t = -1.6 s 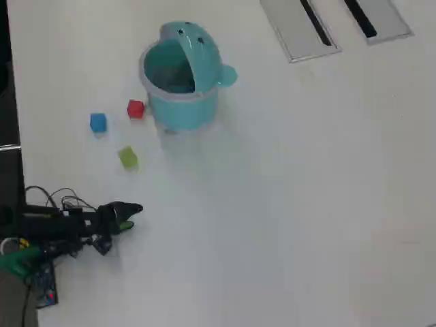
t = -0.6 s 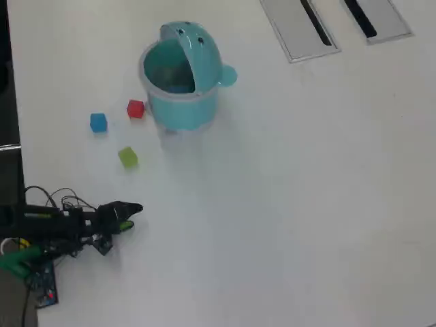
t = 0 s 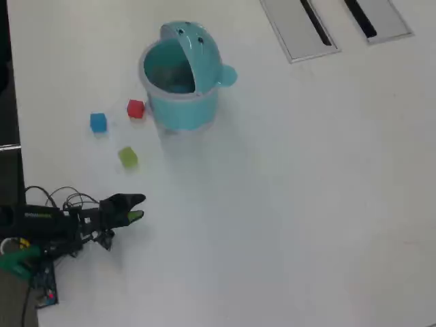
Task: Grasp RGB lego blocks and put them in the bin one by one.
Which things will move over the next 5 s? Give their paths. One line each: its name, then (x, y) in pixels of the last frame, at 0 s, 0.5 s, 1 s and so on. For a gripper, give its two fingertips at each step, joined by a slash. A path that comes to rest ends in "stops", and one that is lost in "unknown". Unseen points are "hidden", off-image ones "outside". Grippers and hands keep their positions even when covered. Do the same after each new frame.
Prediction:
gripper: (146, 197)/(143, 209) (139, 182)/(143, 194) (121, 160)/(132, 173) (113, 132)/(127, 144) (91, 106)/(107, 114) (78, 114)/(93, 117) (78, 114)/(92, 112) (101, 111)/(114, 109) (114, 108)/(127, 109) (127, 111)/(139, 112) (128, 108)/(140, 109)

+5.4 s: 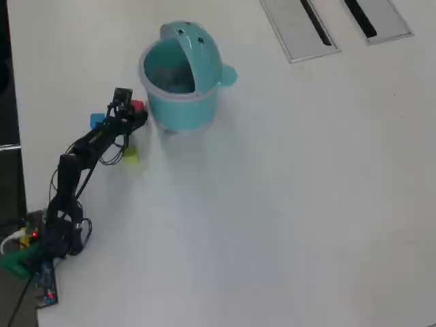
red block: (136, 109) (136, 108) (126, 97) (117, 87) (122, 69) (137, 55) (151, 56) hidden hidden hidden hidden
gripper: (129, 110)/(141, 111) (129, 108)/(139, 109) (119, 99)/(128, 99) (112, 86)/(122, 87) (112, 62)/(123, 64) (132, 47)/(143, 50) (150, 52)/(160, 55) (153, 56)/(163, 60) (151, 57)/(163, 61) (129, 70)/(145, 75) (106, 84)/(122, 91)

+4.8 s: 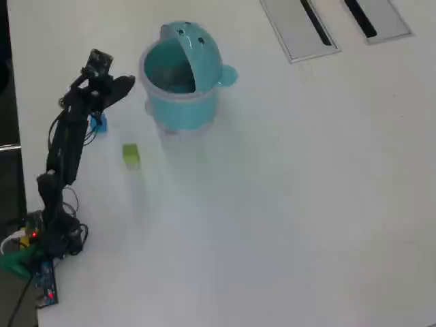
green block: (131, 154) (131, 154) (131, 154) (131, 154) (131, 154) (131, 154) (132, 154) (132, 153) (135, 151) (127, 120) (130, 96)
gripper: (112, 68)/(128, 74) (99, 106)/(114, 113) (99, 121)/(114, 125) (103, 130)/(118, 131) (109, 138)/(123, 139) (115, 146)/(129, 146) (120, 146)/(134, 147) (125, 151)/(137, 152) (131, 147)/(140, 148) (124, 116)/(133, 117) (117, 84)/(127, 86)

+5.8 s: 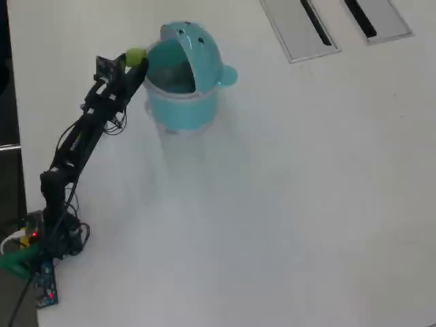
green block: (136, 58) (165, 74) (183, 84) stops
gripper: (132, 52)/(142, 55) (151, 51)/(161, 55) (138, 55)/(150, 59) (114, 83)/(128, 86) (94, 110)/(108, 111) (80, 118)/(95, 118) (83, 125)/(97, 124) (85, 122)/(99, 121) (87, 120)/(101, 120) (89, 122)/(102, 121) (93, 119)/(103, 119)

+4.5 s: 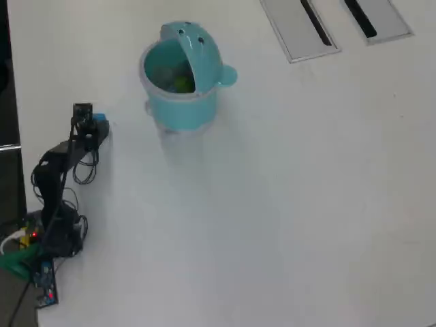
blue block: (98, 123) (99, 122) (106, 114) (112, 105) (119, 86) (132, 62) (158, 61) (174, 82) (171, 92) stops
gripper: (89, 122)/(102, 121) (93, 119)/(103, 119) (96, 115)/(105, 116) (107, 99)/(117, 102) (112, 74)/(122, 77) (121, 48)/(132, 52) (152, 44)/(162, 49) (160, 43)/(174, 50) (145, 46)/(160, 55) (129, 40)/(145, 51) (116, 38)/(133, 50)

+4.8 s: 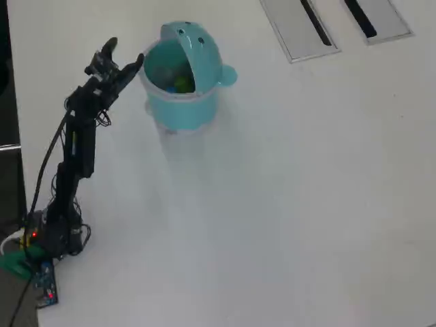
gripper: (121, 37)/(137, 49) (115, 61)/(130, 73) (111, 75)/(126, 88) (123, 86)/(137, 100) (123, 105)/(136, 120) (133, 141)/(144, 155) (134, 171)/(141, 184) (133, 176)/(141, 187) (146, 195)/(145, 205) (145, 209)/(137, 219) (143, 212)/(134, 221)

